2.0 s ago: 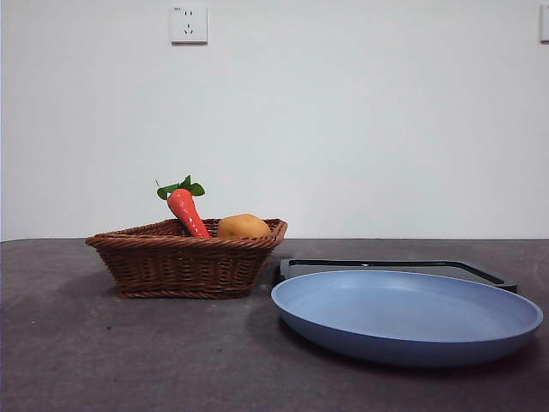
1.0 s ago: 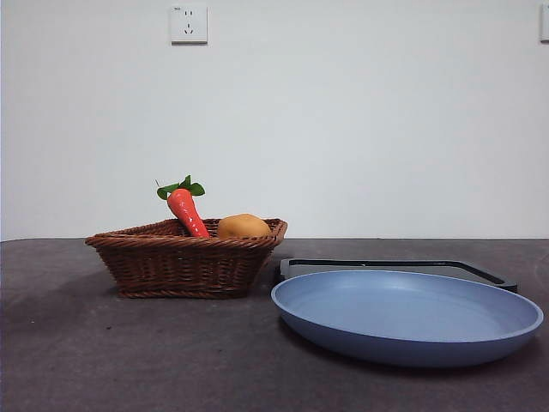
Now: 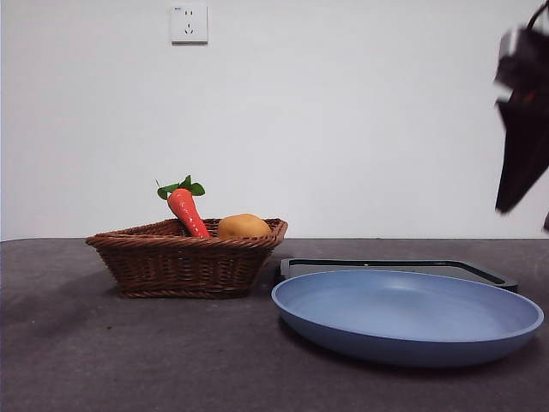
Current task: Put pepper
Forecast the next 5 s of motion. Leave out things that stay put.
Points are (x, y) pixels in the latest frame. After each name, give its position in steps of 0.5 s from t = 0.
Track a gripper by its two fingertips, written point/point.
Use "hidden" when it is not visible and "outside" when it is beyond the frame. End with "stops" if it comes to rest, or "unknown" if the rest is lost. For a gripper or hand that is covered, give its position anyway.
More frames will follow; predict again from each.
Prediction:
blue plate: (407, 316) (407, 316) (405, 300) (453, 149) (462, 122) (465, 112) (465, 112) (465, 112) (431, 195) (403, 206) (402, 207)
green pepper: hidden hidden hidden hidden hidden hidden hidden (203, 209) (287, 115) (360, 186) (365, 192)
toy carrot with green leaves: (188, 212) (188, 212) (188, 212) (188, 212) (187, 212) (187, 215) (186, 217) (194, 222) stops
left gripper: outside outside outside (97, 101)/(142, 83) (148, 198)/(190, 192) (170, 253)/(206, 253) (179, 264)/(198, 263) (181, 212)/(205, 215) (256, 121)/(290, 118) (319, 192)/(354, 198) (314, 197)/(360, 201)
right gripper: (500, 212)/(546, 229) (471, 296)/(529, 298) (484, 278)/(496, 279) (542, 134)/(547, 139) outside outside outside outside (520, 190)/(527, 193) (490, 203)/(497, 205) (488, 203)/(495, 206)

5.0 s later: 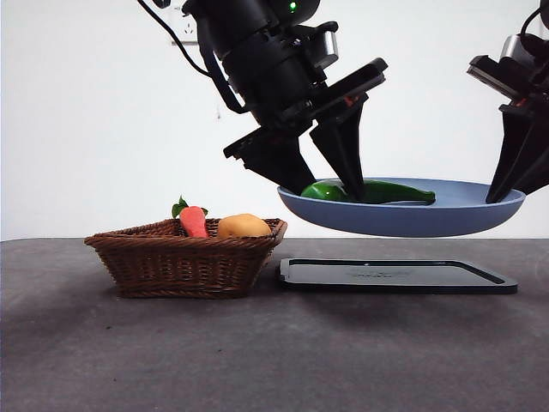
blue plate: (401, 207) (413, 207) (402, 238) (394, 259) stops
green pepper: (365, 192) (385, 195) (381, 229) (377, 251) stops
right gripper: (488, 203)/(495, 206) (496, 204)/(502, 207) (475, 237)/(481, 241) (462, 257)/(472, 262) (477, 182)/(497, 191) outside outside outside outside outside outside

